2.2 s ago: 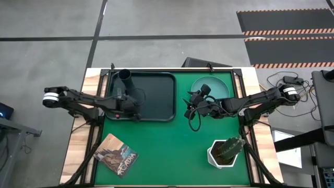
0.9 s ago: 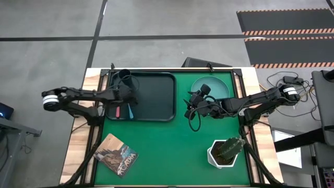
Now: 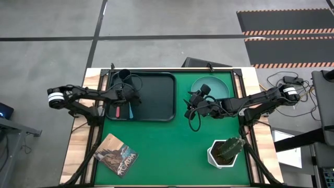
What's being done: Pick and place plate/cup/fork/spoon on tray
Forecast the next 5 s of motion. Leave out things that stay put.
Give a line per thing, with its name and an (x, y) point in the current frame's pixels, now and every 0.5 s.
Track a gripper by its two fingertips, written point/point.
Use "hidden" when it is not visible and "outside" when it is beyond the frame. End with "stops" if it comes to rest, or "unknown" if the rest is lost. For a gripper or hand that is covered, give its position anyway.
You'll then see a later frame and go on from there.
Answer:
left gripper: (126, 102)/(132, 102) (127, 102)/(131, 102) (126, 102)/(130, 103) (126, 102)/(131, 103) (125, 101)/(132, 103) (125, 100)/(132, 102) (125, 102)/(132, 104) (124, 103)/(131, 104) (126, 101)/(132, 104) (136, 94)/(137, 104) (138, 87)/(134, 101)
right gripper: (187, 92)/(183, 99) (187, 92)/(183, 99) (188, 92)/(183, 99) (188, 92)/(184, 99) (188, 92)/(184, 99) (188, 92)/(184, 99) (188, 92)/(184, 99) (188, 92)/(184, 99) (188, 93)/(183, 100) (186, 96)/(182, 103) (182, 98)/(179, 103)

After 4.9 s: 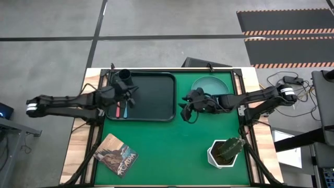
teal plate: (210, 93) (210, 93) (210, 93) (210, 93) (204, 91) (193, 88) (182, 84) (168, 85) (157, 89) (153, 92) (152, 93)
right gripper: (182, 98)/(178, 104) (184, 95)/(181, 101) (191, 93)/(187, 99) (197, 94)/(193, 98) (193, 95)/(190, 98) (184, 95)/(182, 98) (175, 96)/(174, 98) (164, 97)/(163, 100) (157, 102)/(156, 104) (154, 105)/(154, 107) (153, 106)/(152, 108)

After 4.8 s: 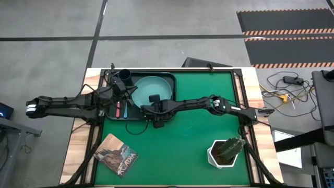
left gripper: (138, 87)/(133, 102) (138, 87)/(133, 102) (138, 87)/(133, 102) (138, 87)/(133, 102) (138, 87)/(133, 102) (138, 87)/(133, 102) (137, 88)/(133, 102) (138, 93)/(133, 101) (133, 100)/(132, 102) (128, 100)/(128, 102) (129, 102)/(128, 105)
right gripper: (153, 106)/(152, 109) (152, 105)/(152, 108) (153, 105)/(153, 110) (153, 106)/(154, 113) (153, 108)/(154, 117) (161, 108)/(162, 117) (182, 101)/(182, 108) (201, 97)/(200, 102) (213, 95)/(212, 99) (217, 94)/(216, 97) (214, 96)/(213, 100)

